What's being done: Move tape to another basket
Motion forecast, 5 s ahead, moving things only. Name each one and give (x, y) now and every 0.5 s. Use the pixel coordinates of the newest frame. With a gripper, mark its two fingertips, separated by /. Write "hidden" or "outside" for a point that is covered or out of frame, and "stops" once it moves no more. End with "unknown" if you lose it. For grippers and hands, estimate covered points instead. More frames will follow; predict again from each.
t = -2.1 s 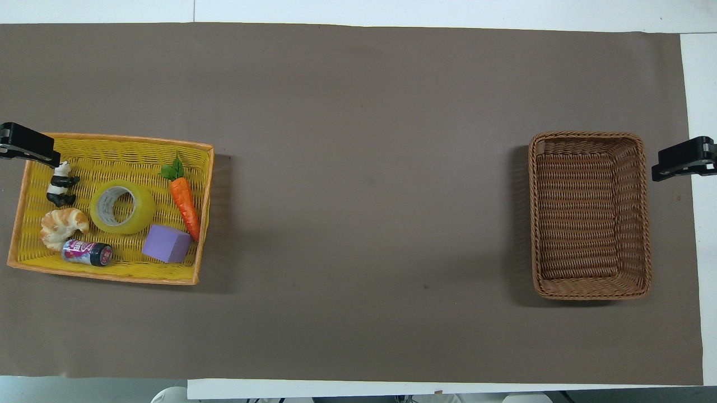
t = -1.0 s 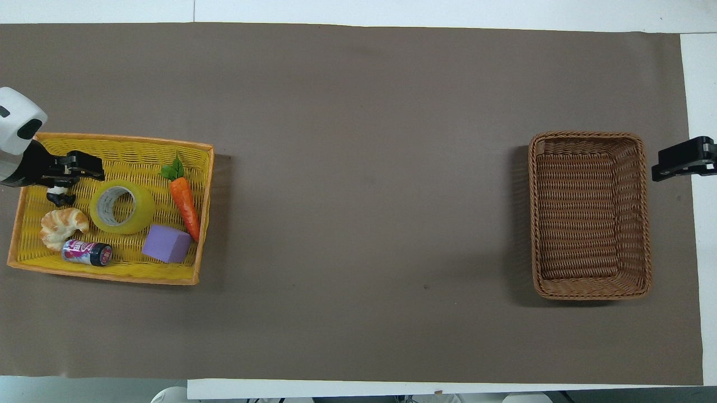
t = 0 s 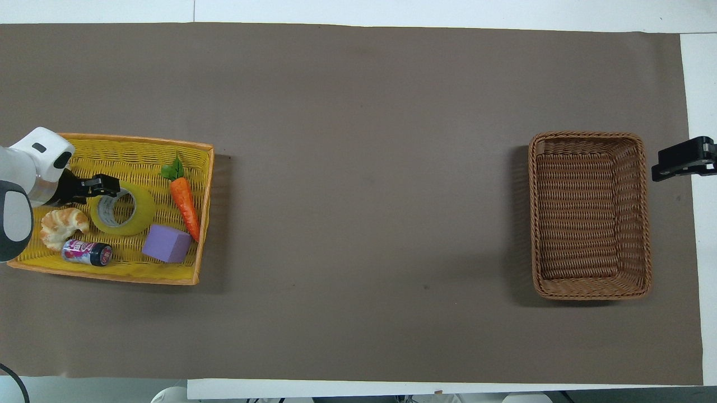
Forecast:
yellow tape roll: (122, 207) (122, 207) (122, 207) (122, 208) (121, 202) (142, 172) (254, 174) (303, 188) (310, 190) stops
robot's left gripper: (112, 189)/(81, 195) (113, 196)/(82, 202) (116, 205)/(87, 211) (122, 211)/(95, 217) (113, 212)/(104, 213) (111, 163)/(100, 165) (247, 182)/(236, 184) (284, 193)/(273, 195) (291, 194)/(280, 196) stops
robot's right gripper: outside/(658, 174) outside/(658, 174) outside/(656, 174) outside/(656, 175) (678, 185)/(619, 181) (597, 173)/(556, 165) (506, 168)/(478, 150) (424, 165)/(405, 142) (373, 166)/(355, 143) (361, 176)/(343, 156) (348, 185)/(329, 168)

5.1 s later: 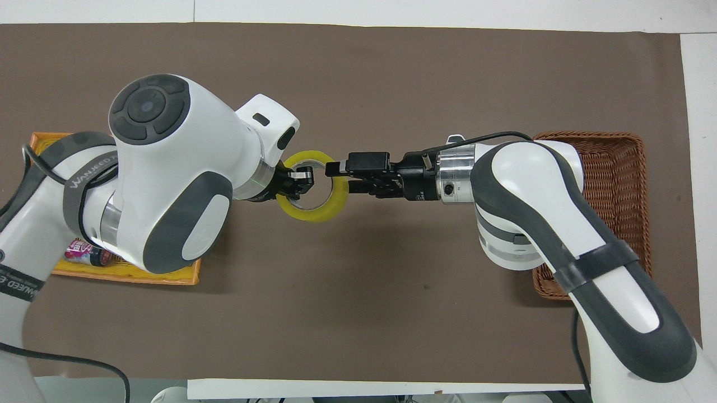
yellow tape roll: (313, 186) (313, 186) (312, 186) (311, 186) (312, 186) (329, 181) (453, 166) (574, 186) (591, 212) (587, 219) (586, 220)
robot's left gripper: (294, 190)/(282, 192) (293, 190)/(282, 192) (293, 190)/(281, 192) (293, 190)/(282, 192) (298, 187)/(277, 192) (202, 162)/(146, 175) (39, 157)/outside (29, 158)/outside (24, 150)/outside (17, 159)/outside (21, 153)/outside
robot's right gripper: (347, 185)/(328, 170) (346, 187)/(328, 174) (342, 193)/(323, 180) (333, 192)/(321, 185) (335, 191)/(322, 184) (346, 187)/(334, 181) (456, 167)/(446, 164) (602, 187)/(597, 185) (605, 213)/(600, 212) (598, 219)/(591, 218) (602, 218)/(592, 218)

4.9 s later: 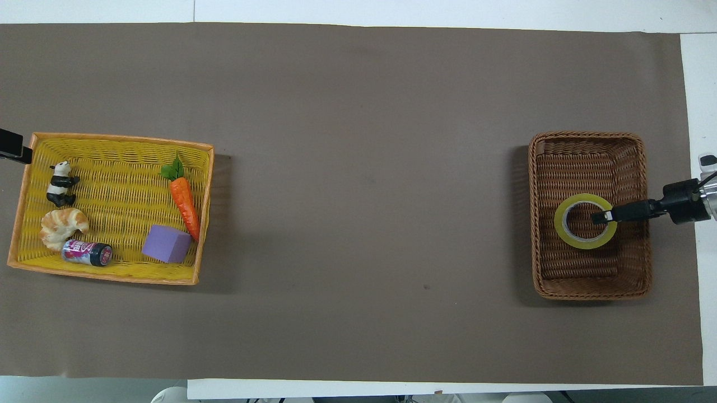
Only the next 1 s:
robot's left gripper: (19, 153)/outside (29, 151)/outside (43, 148)/outside
robot's right gripper: (600, 219)/(590, 219) (628, 203)/(610, 210) (682, 175)/(647, 191)

